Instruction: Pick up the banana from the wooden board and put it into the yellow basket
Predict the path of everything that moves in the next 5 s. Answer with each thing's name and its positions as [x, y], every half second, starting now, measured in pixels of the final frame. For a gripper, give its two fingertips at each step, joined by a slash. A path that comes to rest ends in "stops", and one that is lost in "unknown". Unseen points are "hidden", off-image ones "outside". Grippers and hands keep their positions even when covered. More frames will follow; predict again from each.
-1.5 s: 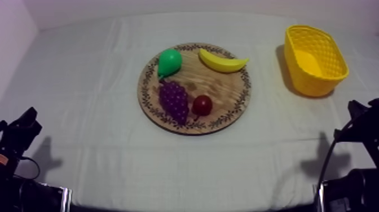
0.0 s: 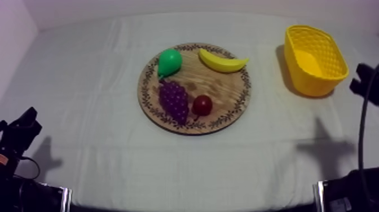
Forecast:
yellow banana: [223, 62] [223, 62] [223, 62] [223, 62] [223, 62] [223, 62] [223, 62] [223, 62] [226, 61] [230, 51] [255, 30]
robot's right gripper: [359, 68]/[359, 68] [328, 3]/[329, 2] [272, 10]/[273, 8] [254, 41]/[256, 35] [245, 56]/[255, 32] [230, 70]/[238, 45] [218, 72]/[226, 51] [214, 72]/[223, 53] [220, 69]/[226, 58] [221, 68]/[227, 58] [245, 33]/[253, 23]

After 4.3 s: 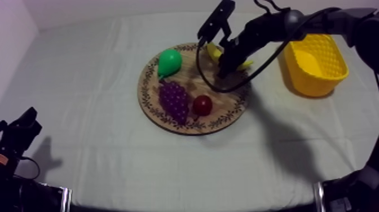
yellow banana: [227, 61] [234, 37] [287, 20] [326, 38] [320, 49] [315, 60] [311, 58] [309, 56] stops
robot's right gripper: [220, 70]/[227, 60] [227, 44]/[234, 34] [280, 25]/[289, 17] [316, 41]/[327, 35] [318, 57]/[328, 52] [315, 57]/[329, 52] [328, 53]/[330, 53] [331, 68]/[332, 68] [333, 98]/[334, 98] [338, 109]/[339, 109] [344, 106]/[345, 105]

